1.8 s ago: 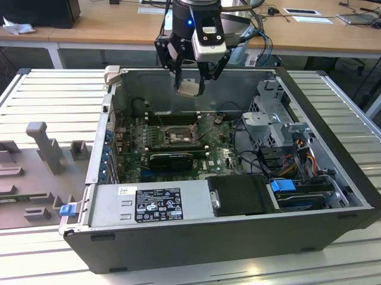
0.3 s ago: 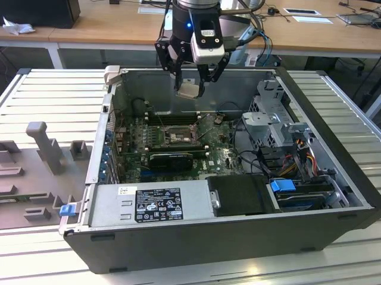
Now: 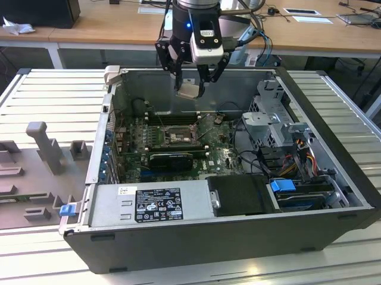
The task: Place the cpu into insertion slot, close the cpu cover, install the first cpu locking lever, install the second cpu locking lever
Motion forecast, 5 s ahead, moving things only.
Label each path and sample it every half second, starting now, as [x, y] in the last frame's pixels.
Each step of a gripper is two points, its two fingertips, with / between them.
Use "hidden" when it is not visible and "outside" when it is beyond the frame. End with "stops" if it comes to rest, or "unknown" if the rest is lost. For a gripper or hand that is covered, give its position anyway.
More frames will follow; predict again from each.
gripper: [200, 95]/[180, 90] [200, 96]/[181, 90] [200, 98]/[182, 91] [200, 99]/[182, 92] [200, 100]/[183, 93] stops

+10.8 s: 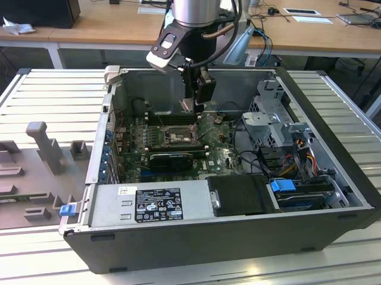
silver square CPU chip: [192, 104] [192, 105] [191, 106] [190, 109] [190, 112] [189, 116] [188, 118] [187, 121] [186, 123] [182, 124] [181, 127]
gripper: [198, 112]/[191, 100] [197, 113]/[190, 101] [195, 115]/[190, 102] [194, 117]/[190, 104] [192, 120]/[189, 107] [190, 124]/[188, 111] [190, 127]/[188, 114] [190, 130]/[188, 118] [188, 131]/[186, 119] [183, 132]/[181, 120] [181, 136]/[180, 124]

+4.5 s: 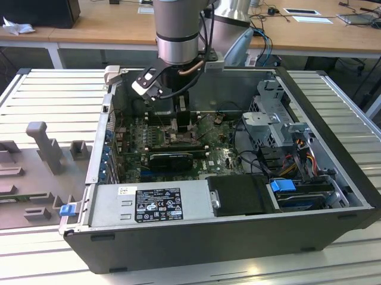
silver square CPU chip: [182, 124] [181, 127] [181, 130] [181, 131] [180, 132] stops
gripper: [183, 132]/[181, 120] [181, 136]/[180, 124] [182, 138]/[180, 126] [181, 139]/[180, 127] [181, 140]/[180, 128] [181, 141]/[180, 129] [181, 141]/[180, 130] [180, 142]/[179, 131] [180, 142]/[179, 131] [181, 143]/[179, 129] [180, 141]/[179, 128]

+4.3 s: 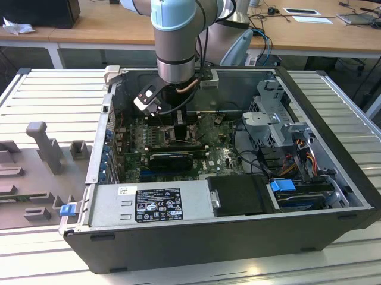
gripper: [181, 143]/[179, 130] [180, 142]/[179, 128] [181, 139]/[179, 127] [180, 135]/[180, 130] [180, 131]/[180, 131] [180, 130]/[180, 130] [181, 129]/[181, 129] [183, 129]/[183, 129] [183, 127]/[183, 127] [183, 124]/[183, 124] [184, 120]/[184, 120]

